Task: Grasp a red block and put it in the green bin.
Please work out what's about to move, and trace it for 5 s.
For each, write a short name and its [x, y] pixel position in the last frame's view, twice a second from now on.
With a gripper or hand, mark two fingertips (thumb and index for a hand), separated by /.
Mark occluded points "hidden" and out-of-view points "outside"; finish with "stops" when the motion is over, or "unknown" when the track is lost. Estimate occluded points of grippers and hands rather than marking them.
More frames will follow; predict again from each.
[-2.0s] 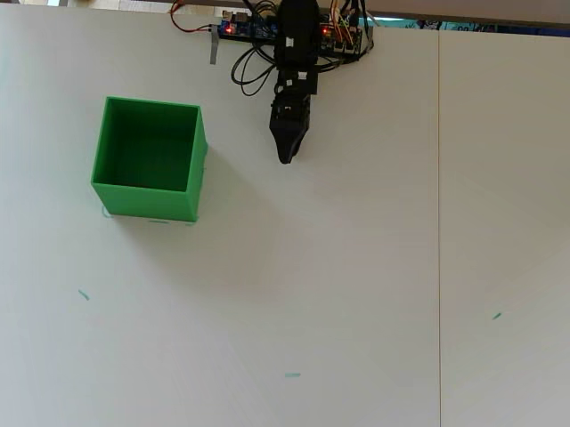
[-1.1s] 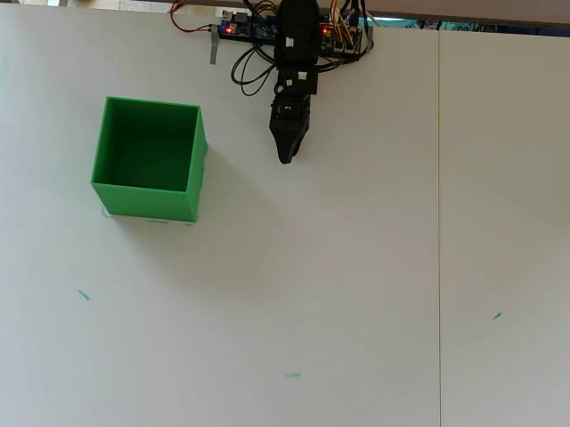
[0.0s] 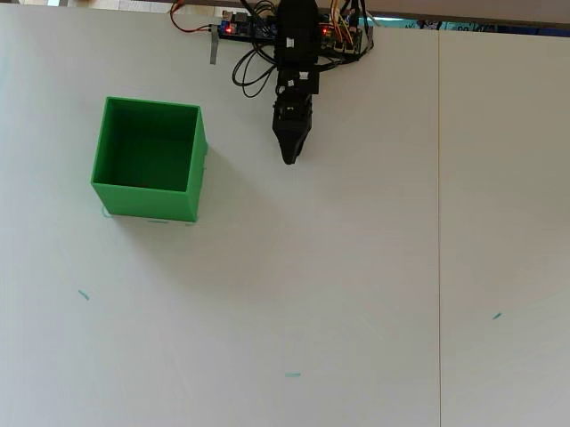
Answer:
red block: hidden hidden hidden hidden hidden hidden hidden hidden [19, 270] [82, 266] [248, 249]
black robot gripper: [289, 163]/[291, 160] [317, 165]/[317, 163] [313, 161]/[313, 158] [310, 157]/[310, 155] stops
human hand: outside outside outside outside [49, 124]/[78, 122] [156, 155]/[174, 160] [156, 149]/[176, 154] [99, 197]/[120, 207] [17, 270]/[28, 287] [55, 266]/[68, 277] [134, 231]/[193, 232]

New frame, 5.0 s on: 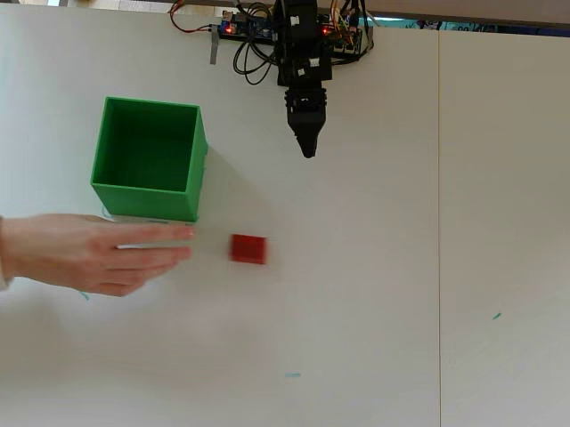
red block: [248, 249] [373, 240] [373, 240] [373, 240] [374, 240] [376, 241] [380, 240] stops
black robot gripper: [309, 157]/[309, 154] [313, 157]/[313, 154] [332, 180]/[331, 175] [342, 218]/[340, 205] [350, 238]/[346, 220] [357, 246]/[352, 226] [372, 244]/[366, 224] [387, 227]/[379, 210] [385, 238]/[378, 219] [401, 241]/[392, 222] [400, 250]/[390, 229]

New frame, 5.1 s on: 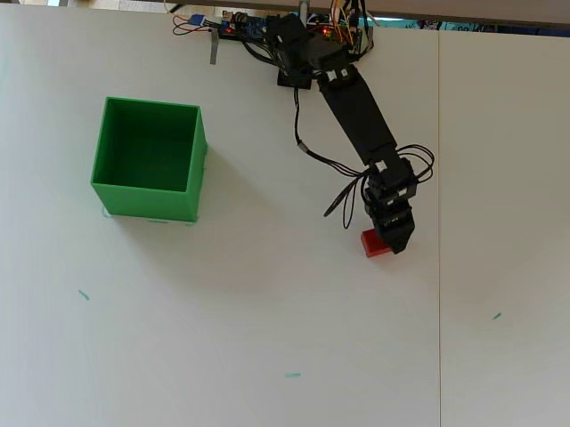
red block: [381, 240] [378, 242] [375, 244] [371, 246] [294, 160] [226, 136] [165, 147] [138, 134] [155, 143] [183, 164] [183, 164]
black robot gripper: [399, 253]/[389, 230] [391, 256]/[383, 234] [383, 259]/[377, 238] [375, 262]/[370, 242] [293, 173]/[295, 157] [221, 149]/[229, 135] [158, 158]/[170, 143] [127, 139]/[145, 128] [128, 127]/[147, 119] [155, 127]/[168, 121] [208, 139]/[216, 134]

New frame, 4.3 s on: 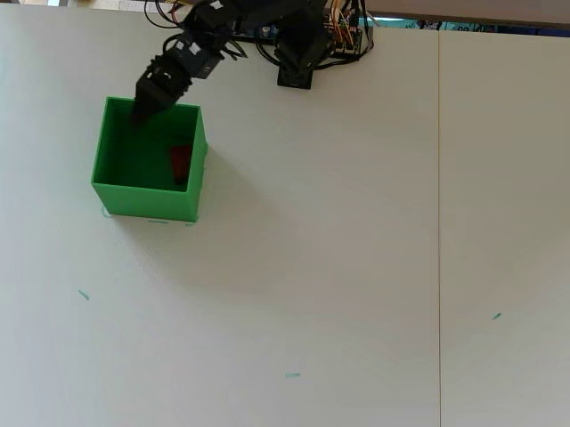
black robot gripper: [134, 123]/[149, 116] [187, 135]/[196, 129] [239, 146]/[244, 142] [281, 157]/[283, 154] [284, 163]/[286, 160] stops

